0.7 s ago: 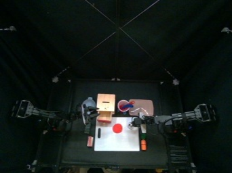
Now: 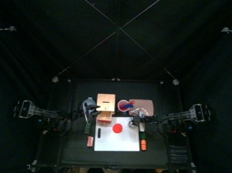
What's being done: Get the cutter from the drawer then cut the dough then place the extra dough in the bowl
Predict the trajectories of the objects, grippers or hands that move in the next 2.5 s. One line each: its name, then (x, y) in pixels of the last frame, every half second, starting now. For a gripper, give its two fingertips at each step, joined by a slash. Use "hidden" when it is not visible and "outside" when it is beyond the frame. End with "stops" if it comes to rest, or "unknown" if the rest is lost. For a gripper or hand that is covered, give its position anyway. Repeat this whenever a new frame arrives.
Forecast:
left gripper: (101, 112)/(100, 107) (104, 104)/(102, 100) (103, 100)/(105, 97) (103, 98)/(108, 95) stops
right gripper: (131, 121)/(130, 124) (126, 120)/(127, 124) (118, 124)/(118, 128) (110, 126)/(111, 131) (105, 124)/(105, 127) (104, 121)/(104, 124)

